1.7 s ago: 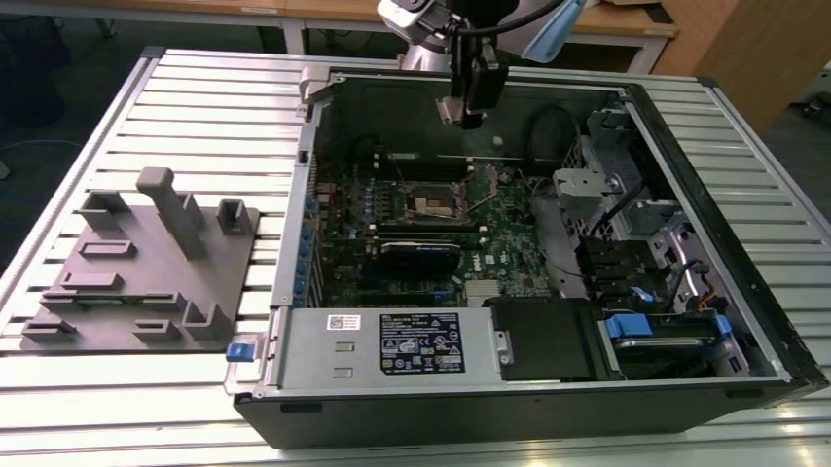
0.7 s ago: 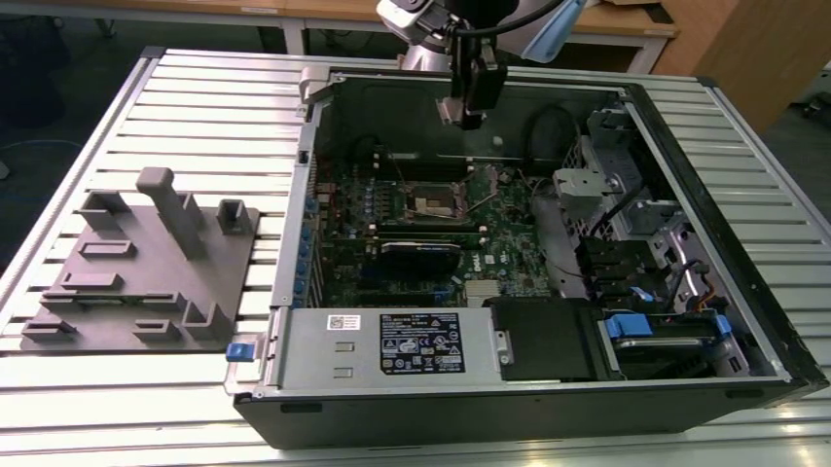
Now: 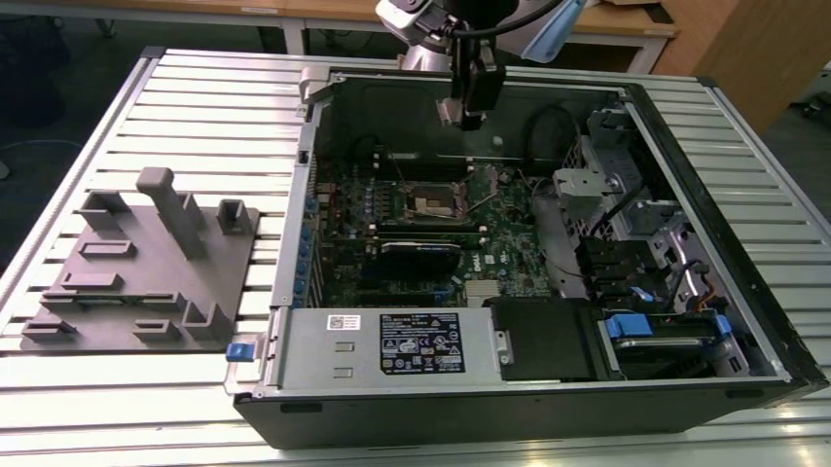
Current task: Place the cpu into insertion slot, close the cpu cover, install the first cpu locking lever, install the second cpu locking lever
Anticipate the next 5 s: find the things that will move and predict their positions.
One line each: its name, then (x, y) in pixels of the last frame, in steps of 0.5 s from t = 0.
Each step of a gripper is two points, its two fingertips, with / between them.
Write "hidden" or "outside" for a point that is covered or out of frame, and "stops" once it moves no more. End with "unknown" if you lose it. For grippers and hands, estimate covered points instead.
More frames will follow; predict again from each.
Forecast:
cpu chip: (457, 123) (457, 124) (457, 126) (456, 129) (454, 132) (454, 135) (453, 137) stops
gripper: (465, 142)/(457, 117) (465, 143)/(457, 117) (465, 144)/(457, 118) (464, 146)/(457, 121) (462, 151)/(456, 126) (461, 155)/(456, 129) (460, 156)/(456, 130) stops

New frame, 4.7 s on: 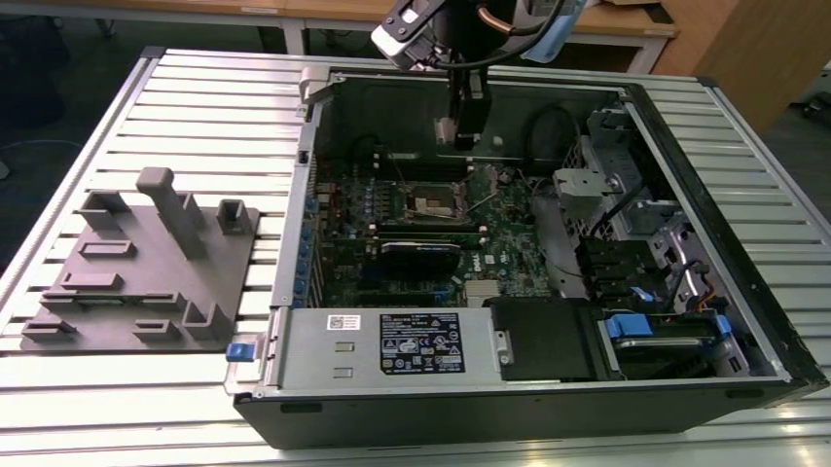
cpu chip: (453, 143) (453, 143) (453, 143) (453, 143) (453, 144) (452, 147) (451, 149) (450, 153) (449, 158) (447, 165) (446, 171)
gripper: (459, 161)/(455, 135) (459, 161)/(455, 136) (459, 161)/(455, 136) (459, 161)/(455, 136) (458, 162)/(455, 136) (457, 164)/(453, 138) (456, 166)/(452, 141) (455, 170)/(452, 145) (454, 175)/(451, 150) (453, 180)/(449, 155) (451, 187)/(448, 161)

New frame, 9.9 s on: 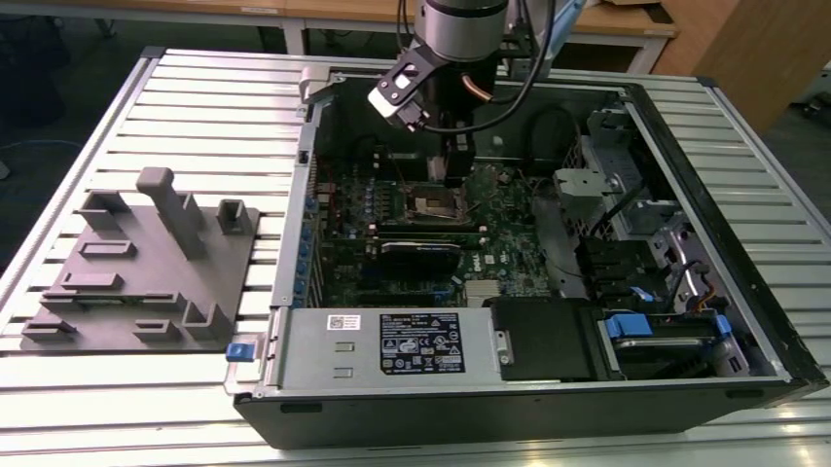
cpu chip: (444, 180) (442, 184) (441, 187) (439, 191) (438, 194) (437, 195) (437, 196) stops
gripper: (449, 196)/(446, 171) (449, 199)/(446, 174) (448, 203)/(445, 178) (443, 207)/(440, 182) (442, 210)/(439, 185) (441, 211)/(438, 187) stops

